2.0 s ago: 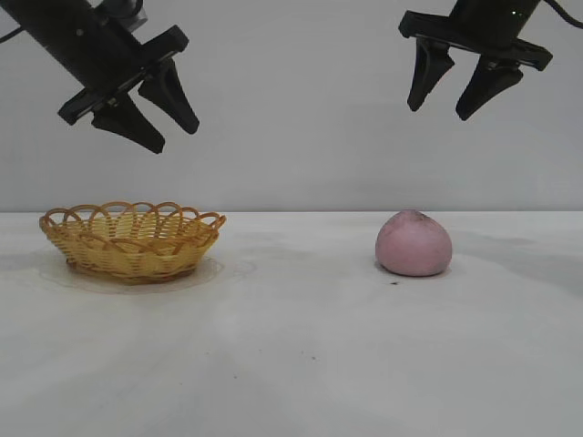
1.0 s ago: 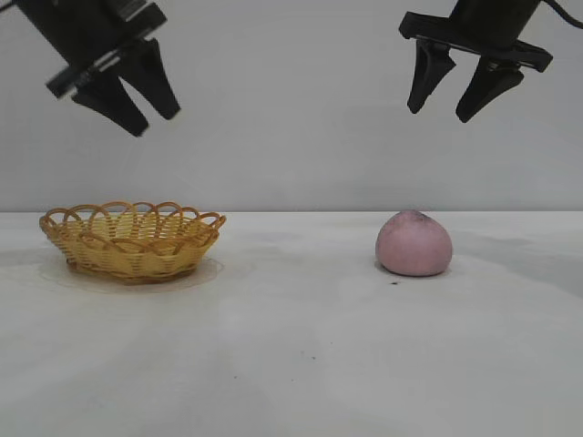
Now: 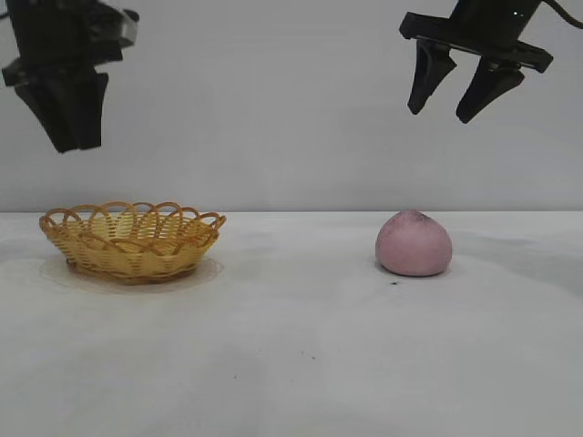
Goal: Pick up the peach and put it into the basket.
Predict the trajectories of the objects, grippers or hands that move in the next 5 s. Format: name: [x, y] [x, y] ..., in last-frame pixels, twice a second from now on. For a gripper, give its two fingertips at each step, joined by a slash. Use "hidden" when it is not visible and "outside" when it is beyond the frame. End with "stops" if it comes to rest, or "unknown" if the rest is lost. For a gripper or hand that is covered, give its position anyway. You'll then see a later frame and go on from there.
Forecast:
yellow wicker basket: [132, 242] [132, 242] [132, 242] [118, 247] [181, 210] [232, 224] [267, 214] [285, 238] stops
left gripper: [67, 150]/[89, 147] [63, 187]/[86, 183] [55, 220]/[79, 220] [65, 229]/[77, 232] [97, 194]/[112, 189] [135, 221]/[147, 208] [177, 220]/[186, 207] [196, 243]/[208, 228] [165, 242]/[226, 208] [75, 175]/[138, 159] [7, 123]/[56, 123]

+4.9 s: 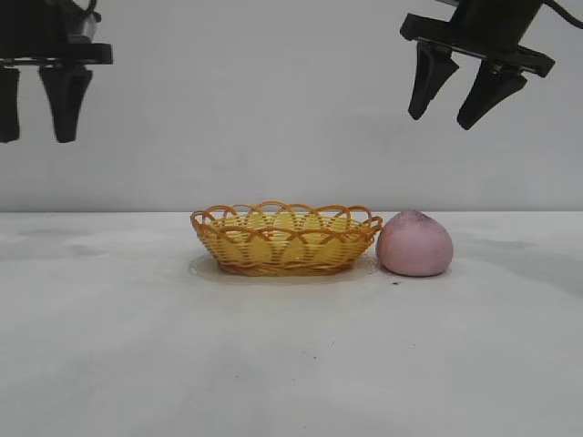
left gripper: [8, 140]/[66, 140] [0, 36]/[5, 36] outside outside outside outside outside outside outside outside outside
right gripper: [414, 118]/[465, 128] [415, 119]/[465, 129] [416, 119]/[465, 129] [418, 121]/[468, 130] [420, 122]/[470, 130] [424, 125]/[473, 132] [431, 132]/[479, 137] [450, 144]/[485, 149] [414, 156]/[442, 158] [420, 199]/[445, 198] [421, 220]/[441, 216]

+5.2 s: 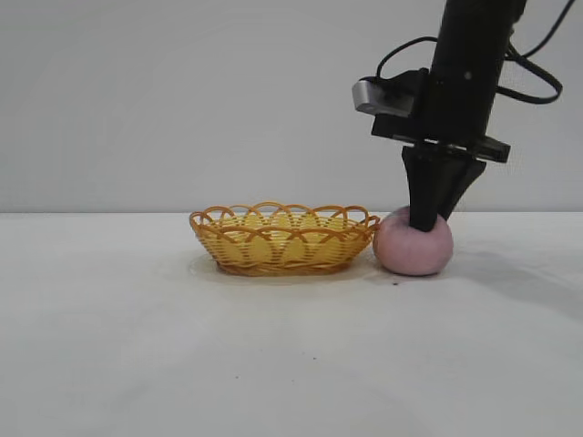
pink peach: [413, 241] [405, 214] [329, 198] [288, 206] [295, 230] [302, 230] stops
right gripper: [422, 229]/[439, 224] [404, 198]/[417, 193] [333, 182]/[346, 178] [290, 183]/[307, 181] [291, 179]/[316, 178] [353, 149]/[383, 146] [487, 126]/[514, 124] [566, 96]/[581, 95] outside outside outside

